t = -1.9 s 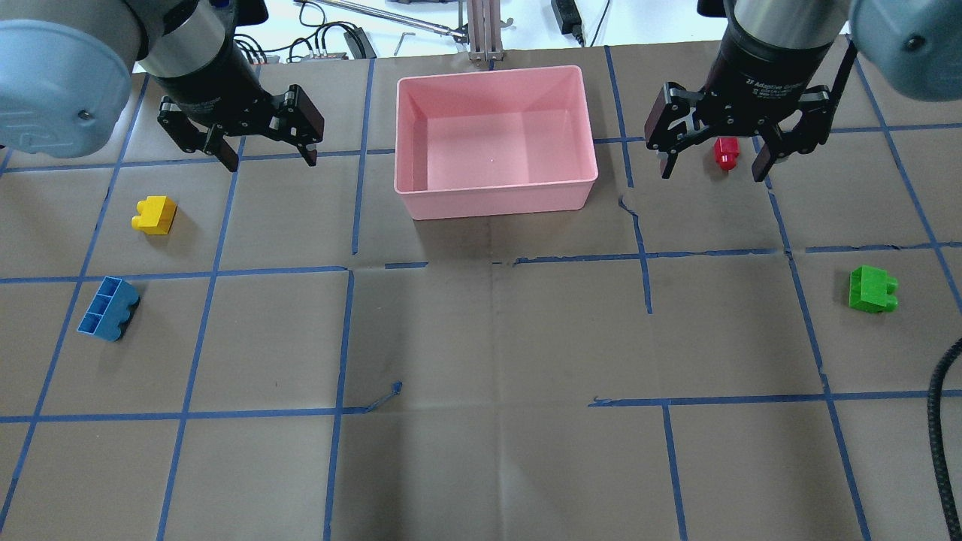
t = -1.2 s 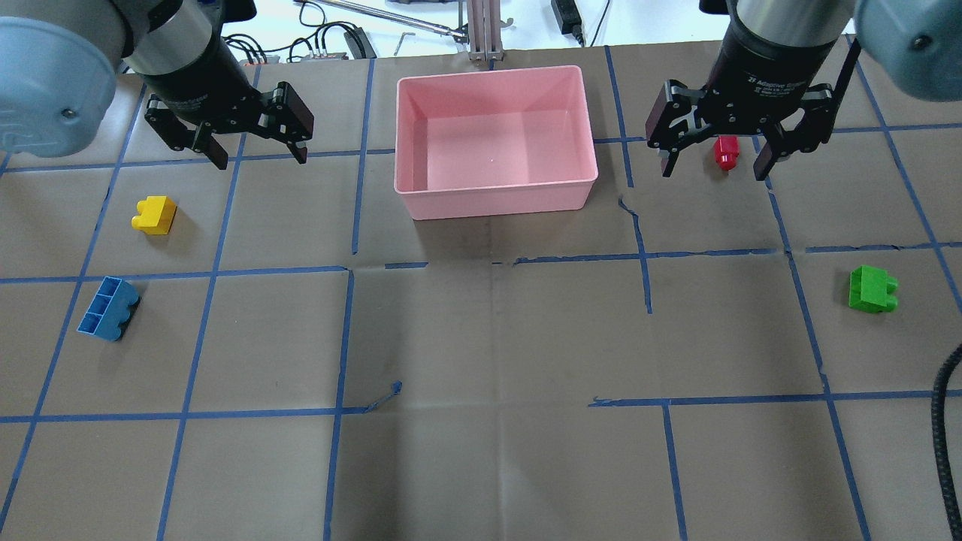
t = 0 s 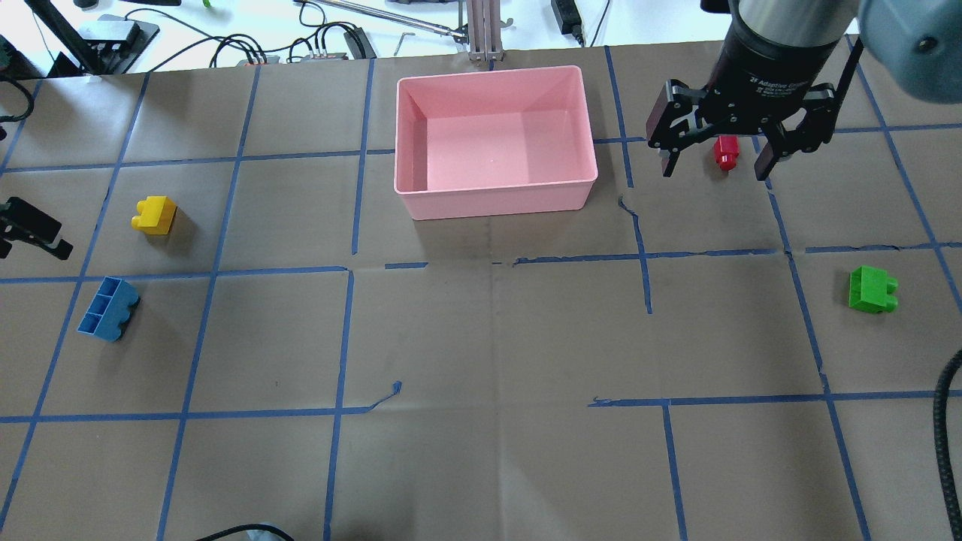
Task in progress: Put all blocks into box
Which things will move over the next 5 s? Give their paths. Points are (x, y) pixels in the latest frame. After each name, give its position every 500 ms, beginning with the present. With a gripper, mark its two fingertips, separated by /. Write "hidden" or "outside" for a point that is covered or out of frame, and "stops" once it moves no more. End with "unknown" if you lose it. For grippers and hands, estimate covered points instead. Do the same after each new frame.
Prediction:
blue block: (108, 308) (108, 308) (108, 308) (108, 308) (108, 282) (129, 236) (243, 152) (368, 116) (431, 123) (443, 143) (449, 153)
robot's left gripper: (14, 251)/(71, 251) (24, 276)/(69, 287) (66, 286)/(106, 298) (93, 287)/(129, 301) (109, 292)/(124, 297) (134, 220)/(150, 227) (243, 129)/(261, 136) (376, 83)/(395, 87) (439, 119)/(458, 124) (399, 106)/(445, 116) (260, 118)/(313, 120)
robot's right gripper: (668, 172)/(753, 175) (669, 172)/(753, 176) (673, 173)/(758, 176) (755, 159)/(838, 160) (901, 163)/outside (951, 195)/outside (911, 238)/outside (865, 275)/(927, 293) (851, 284)/(910, 301) (850, 284)/(907, 300) (856, 288)/(896, 299)

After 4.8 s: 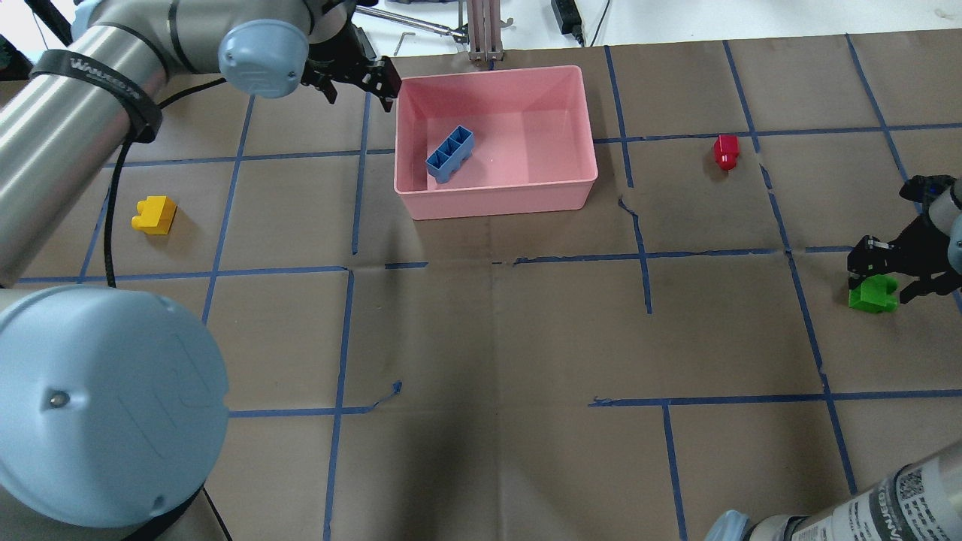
yellow block: (153, 215) (153, 215) (153, 215) (153, 215) (152, 217) (174, 193) (212, 150) (333, 107) (401, 120) (449, 140) (449, 140)
green block: (873, 289) (889, 268) (906, 247) (871, 171) (737, 131) (620, 132) (551, 143) (555, 162) stops
robot's left gripper: (333, 101)/(384, 108) (188, 150)/(241, 146) (115, 183)/(165, 182) (128, 203)/(174, 208) (142, 213)/(172, 216) (142, 205)/(172, 208) (197, 152)/(228, 150) (319, 105)/(352, 96) (413, 116)/(446, 106) (412, 129)/(464, 116) (365, 139)/(429, 129)
robot's right gripper: (853, 286)/(901, 299) (860, 284)/(899, 295) (883, 244)/(924, 254) (860, 166)/(904, 172) (722, 119)/(764, 124) (557, 142)/(594, 151) (527, 146)/(560, 154) (534, 115)/(585, 130) (605, 91)/(660, 107) (696, 101)/(749, 112) (703, 149)/(752, 159)

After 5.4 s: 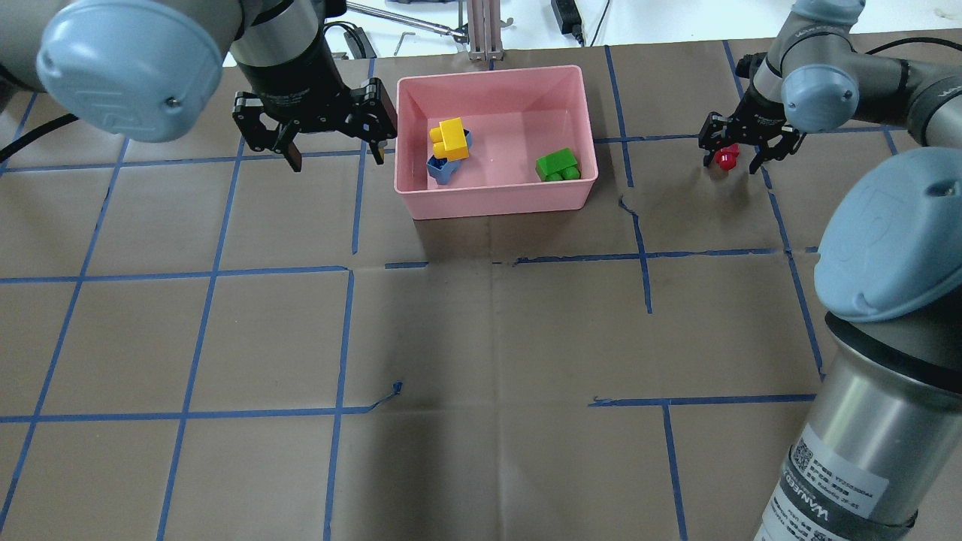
red block: (726, 152) (735, 141) (740, 102) (709, 71) (638, 100) (567, 128) (541, 141) stops
robot's left gripper: (304, 168)/(378, 160) (249, 202)/(326, 195) (212, 194)/(289, 186) (209, 184)/(286, 176) (205, 179)/(283, 173) (198, 184)/(278, 177) stops
robot's right gripper: (708, 164)/(749, 171) (722, 159)/(739, 162) (734, 117)/(751, 120) (681, 75)/(699, 76) (554, 101)/(571, 101) (514, 133)/(538, 132) (518, 115)/(569, 112) (581, 111)/(642, 106) (637, 153)/(709, 149) (649, 174)/(729, 174) (653, 166)/(734, 166)

